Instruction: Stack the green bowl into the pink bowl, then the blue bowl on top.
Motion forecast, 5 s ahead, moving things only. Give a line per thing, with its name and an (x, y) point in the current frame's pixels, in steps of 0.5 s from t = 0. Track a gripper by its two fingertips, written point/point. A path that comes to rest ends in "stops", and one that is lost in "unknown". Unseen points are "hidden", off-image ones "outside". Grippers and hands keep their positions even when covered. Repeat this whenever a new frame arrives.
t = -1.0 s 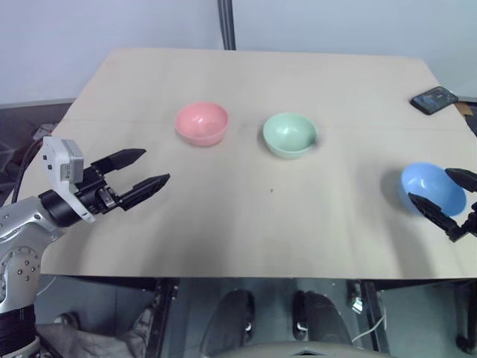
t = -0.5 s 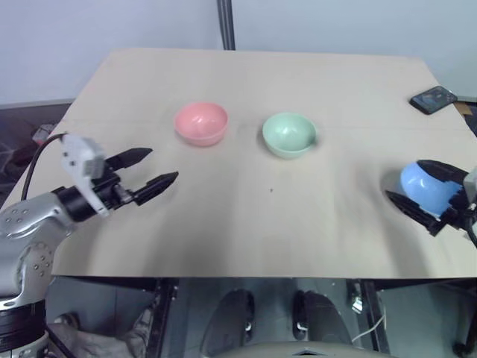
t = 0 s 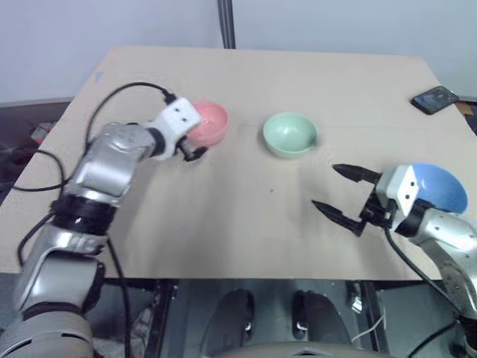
pink bowl: (201, 124) (200, 122) (225, 146) (250, 171) (270, 190) (268, 192) (268, 192) (268, 192) (285, 193) (275, 192) (275, 192)
green bowl: (289, 135) (289, 135) (286, 135) (283, 134) (281, 134) (283, 131) (288, 131) (268, 187) (285, 189) (276, 188) (276, 188)
blue bowl: (432, 189) (432, 189) (429, 188) (426, 186) (423, 184) (423, 184) (424, 184) (427, 186) (438, 193) (432, 189) (324, 151)
left gripper: (189, 128)/(208, 148) (209, 125)/(217, 140) (224, 136)/(230, 160) (239, 147)/(244, 181) (235, 159)/(243, 196) (212, 162)/(230, 197) (206, 156)/(227, 189) (207, 154)/(224, 187) (233, 142)/(238, 187) (248, 139)/(252, 183) (225, 144)/(235, 178)
right gripper: (332, 166)/(312, 201) (326, 169)/(303, 200) (327, 154)/(306, 185) (327, 138)/(308, 171) (314, 125)/(303, 160) (286, 144)/(287, 165) (288, 151)/(287, 160) (276, 182)/(278, 206) (391, 150)/(365, 174) (408, 181)/(394, 186) (313, 168)/(304, 177)

